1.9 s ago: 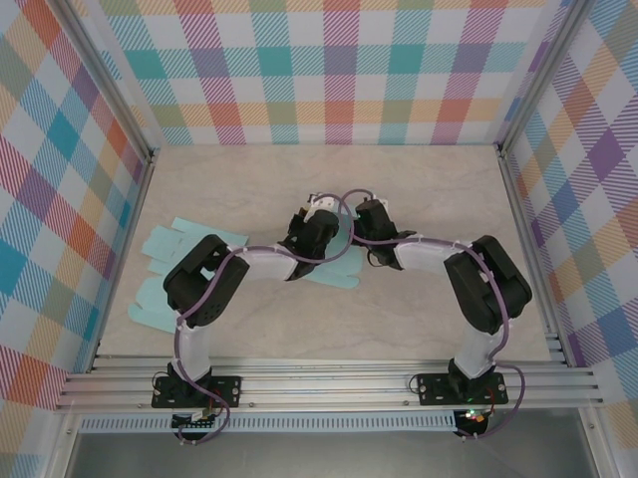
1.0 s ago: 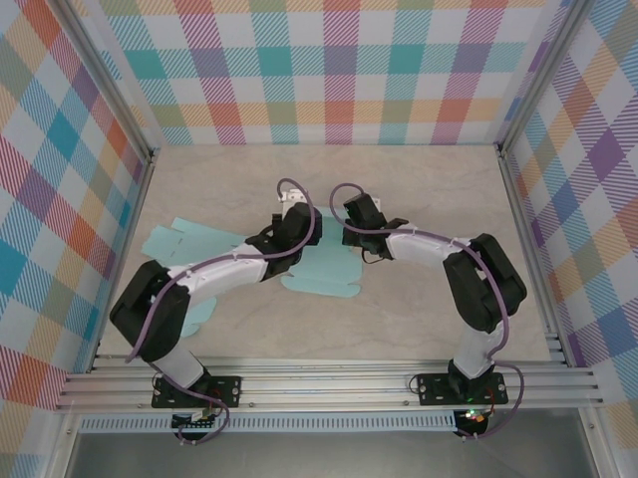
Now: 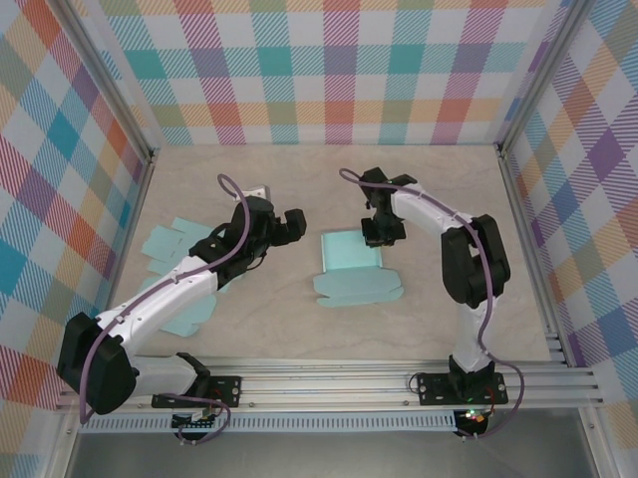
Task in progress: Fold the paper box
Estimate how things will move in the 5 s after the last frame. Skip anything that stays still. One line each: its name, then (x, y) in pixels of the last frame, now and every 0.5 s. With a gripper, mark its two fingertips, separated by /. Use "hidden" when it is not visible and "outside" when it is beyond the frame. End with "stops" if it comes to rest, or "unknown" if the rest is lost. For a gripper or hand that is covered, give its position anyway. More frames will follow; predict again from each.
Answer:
light blue paper box: (355, 268) (354, 251) (355, 250) (351, 253) (347, 256) (345, 258) (345, 258) (346, 259) (348, 254) (357, 243) (360, 241)
robot's left gripper: (261, 223)/(296, 216) (259, 226)/(294, 218) (243, 224)/(278, 213) (226, 234)/(261, 219) (219, 237)/(255, 222) (233, 218)/(269, 210) (272, 228)/(295, 226) (288, 239)/(308, 238) (296, 256)/(315, 255) (318, 274)/(338, 272) (280, 211)/(306, 213)
robot's right gripper: (377, 246)/(379, 246) (377, 249)/(378, 249) (378, 247)/(379, 247) (370, 245)/(371, 245) (356, 244)/(375, 231) (360, 205)/(388, 196) (390, 258)/(417, 258) (372, 281)/(392, 288) (371, 258)/(386, 266) (377, 222)/(390, 229) (417, 220)/(437, 227)

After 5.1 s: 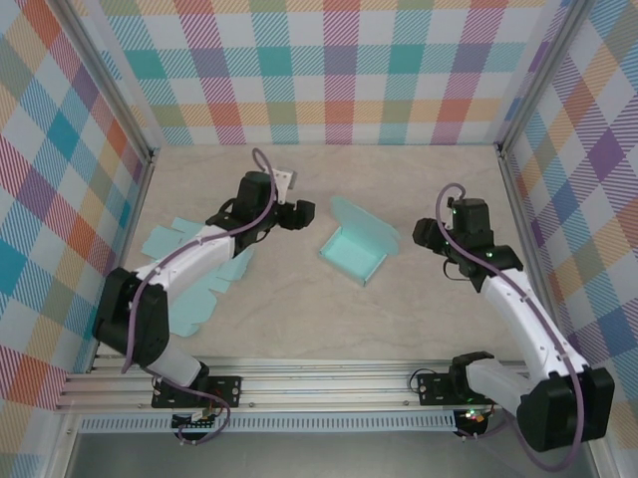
light blue paper box: (360, 241) (360, 241) (360, 241) (360, 239) (359, 231) (357, 222) (357, 211) (354, 205) (349, 212) (347, 215) (344, 220)
robot's left gripper: (286, 201)/(311, 207) (314, 203)/(329, 219) (330, 200)/(339, 214) (333, 208)/(338, 216) (340, 210)/(341, 212) (337, 207)/(337, 207) (329, 203)/(329, 203) (326, 201)/(326, 201) (324, 208)/(324, 208) (322, 212)/(322, 212) (319, 218)/(320, 218)
robot's right gripper: (420, 228)/(441, 235) (409, 244)/(428, 249) (395, 252)/(414, 254) (392, 243)/(404, 243) (396, 239)/(397, 239) (394, 226)/(394, 226) (384, 198)/(385, 198) (377, 188)/(377, 188) (373, 200)/(373, 200) (370, 203)/(370, 203) (368, 210)/(368, 210)

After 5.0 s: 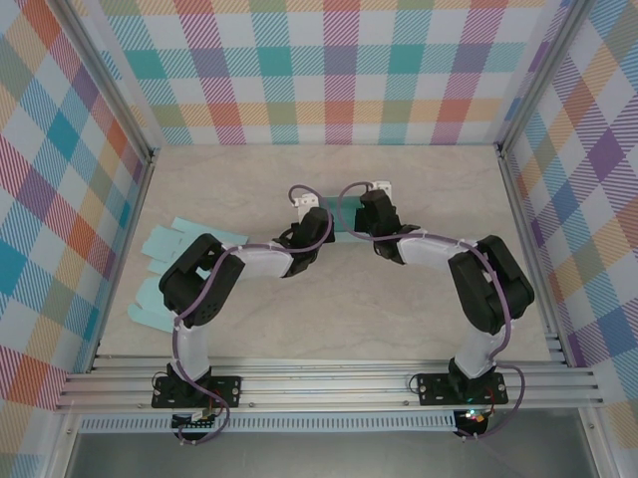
light blue paper box: (344, 220) (340, 230) (340, 229) (341, 228) (341, 227) (340, 228) (340, 229) (337, 232) stops
robot's left gripper: (319, 218)/(320, 218) (312, 231)/(315, 230) (293, 245)/(313, 240) (271, 248)/(301, 242) (264, 222)/(301, 216) (273, 207)/(308, 203) (285, 217)/(317, 215) (283, 229)/(314, 226) (285, 235)/(313, 232) (288, 231)/(310, 229) (296, 224)/(312, 221)
robot's right gripper: (368, 210)/(368, 210) (365, 219)/(365, 219) (365, 235)/(369, 235) (358, 242)/(379, 240) (365, 238)/(401, 236) (366, 216)/(401, 221) (356, 222)/(388, 230) (355, 234)/(385, 241) (356, 242)/(382, 248) (355, 232)/(380, 240) (353, 228)/(373, 239)

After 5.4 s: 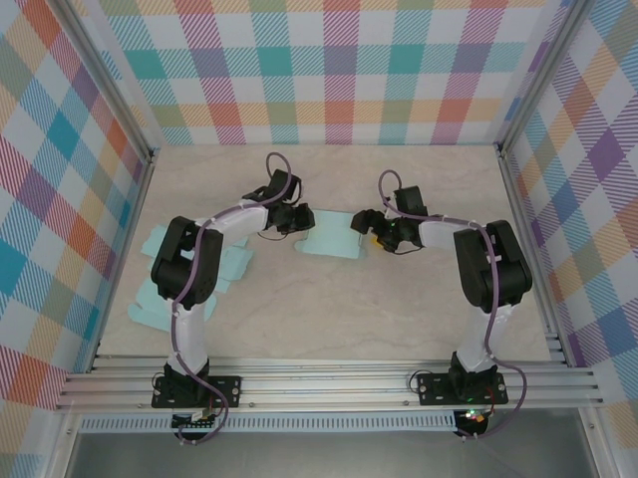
light blue paper box: (333, 234) (332, 227) (334, 226) (340, 229) (347, 235) (356, 245) (355, 247) (353, 261) (349, 263) stops
robot's left gripper: (305, 224)/(309, 223) (301, 219)/(302, 219) (300, 220)/(306, 218) (295, 207)/(312, 207) (335, 239)/(351, 270) (335, 237)/(345, 262) (342, 246)/(345, 258) (338, 254)/(340, 268) (338, 259)/(339, 279) (342, 243)/(343, 270) (296, 205)/(318, 224)
robot's right gripper: (351, 227)/(369, 240) (345, 222)/(358, 234) (341, 219)/(346, 226) (352, 223)/(356, 232) (357, 236)/(361, 247) (360, 242)/(364, 253) (365, 242)/(370, 254) (389, 236)/(403, 255) (398, 241)/(417, 257) (401, 243)/(417, 254) (390, 240)/(410, 242)

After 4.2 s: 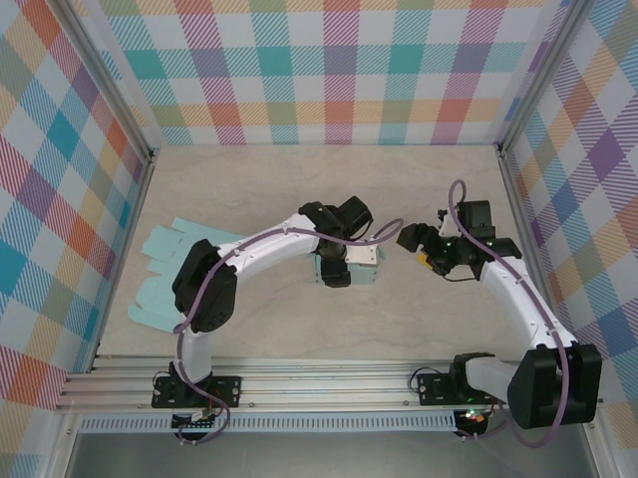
robot's left gripper: (339, 255)/(340, 279) (339, 222)/(345, 251) (284, 228)/(305, 241) (293, 237)/(308, 246) (301, 243)/(310, 248) (300, 243)/(313, 250) (302, 244)/(315, 252) (312, 250)/(315, 252) (316, 252)/(316, 252) stops
robot's right gripper: (398, 241)/(417, 257) (404, 240)/(420, 249) (381, 241)/(402, 240) (377, 246)/(394, 244) (375, 249)/(383, 248) (375, 249)/(384, 248) (377, 253)/(387, 252) (379, 253)/(385, 252) (379, 252)/(380, 252) stops

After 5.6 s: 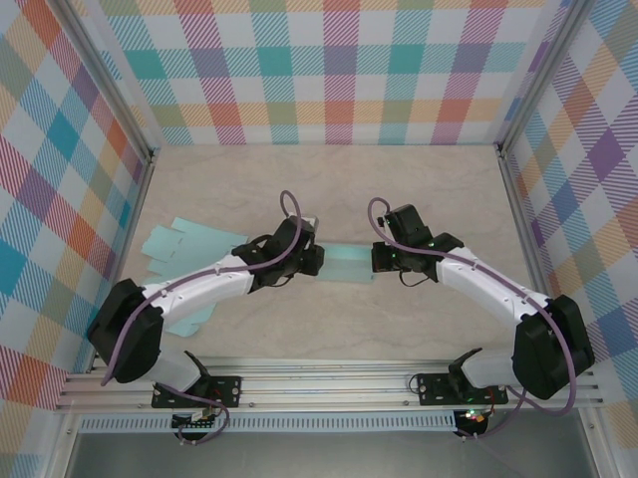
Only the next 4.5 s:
robot's left gripper: (311, 253)/(319, 254) (293, 240)/(319, 240) (301, 244)/(318, 243) (306, 247)/(316, 245) (309, 249)/(317, 247) (310, 251)/(317, 250) (312, 251)/(313, 250) (311, 250)/(312, 250) (311, 249)/(312, 249) (305, 250)/(313, 249)
robot's right gripper: (375, 257)/(375, 257) (375, 258)/(375, 258) (373, 259)/(373, 259) (366, 255)/(385, 254) (353, 242)/(386, 245) (346, 254)/(378, 258) (353, 255)/(371, 259) (366, 254)/(371, 257) stops

